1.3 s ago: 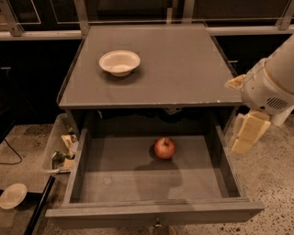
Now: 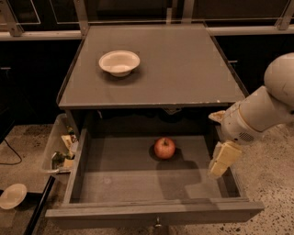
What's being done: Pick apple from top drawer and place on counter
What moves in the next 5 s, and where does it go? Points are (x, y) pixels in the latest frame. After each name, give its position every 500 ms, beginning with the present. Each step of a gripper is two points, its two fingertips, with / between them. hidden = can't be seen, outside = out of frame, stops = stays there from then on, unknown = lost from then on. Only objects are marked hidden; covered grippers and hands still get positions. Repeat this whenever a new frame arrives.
robot gripper: (211, 177)/(209, 117) (203, 176)/(205, 121) (195, 176)/(201, 126) (190, 175)/(198, 129) (183, 173)/(192, 129) (173, 170)/(184, 127) (166, 168)/(176, 125) (162, 170)/(170, 127) (159, 165)/(165, 132) (157, 159)/(162, 136) (158, 158)/(163, 136)

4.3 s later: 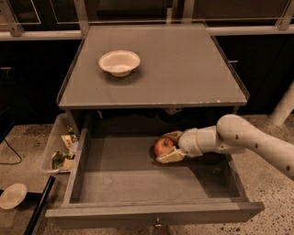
red apple: (164, 148) (165, 148) (170, 147) (178, 142) (184, 130) (190, 118) (199, 101) (199, 96) (199, 80) (200, 64) (196, 52)
robot gripper: (157, 159)/(162, 136) (157, 159)/(162, 136) (163, 158)/(167, 135) (171, 153)/(174, 130) (177, 143)/(180, 117) (183, 132)/(186, 105) (192, 115)/(193, 88) (191, 110)/(193, 82) (192, 94)/(194, 66) (192, 79)/(195, 50) (187, 66)/(192, 38)

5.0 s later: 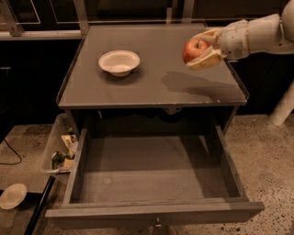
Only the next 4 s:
red apple: (196, 52) (191, 56) (187, 63) (183, 70) (184, 74) stops
robot gripper: (187, 66)/(192, 38) (183, 69)/(189, 43) (178, 74)/(185, 51) (175, 81)/(183, 59) (175, 84)/(183, 62) (175, 84)/(183, 62) (174, 82)/(183, 61) (179, 86)/(190, 55) (183, 90)/(196, 50)

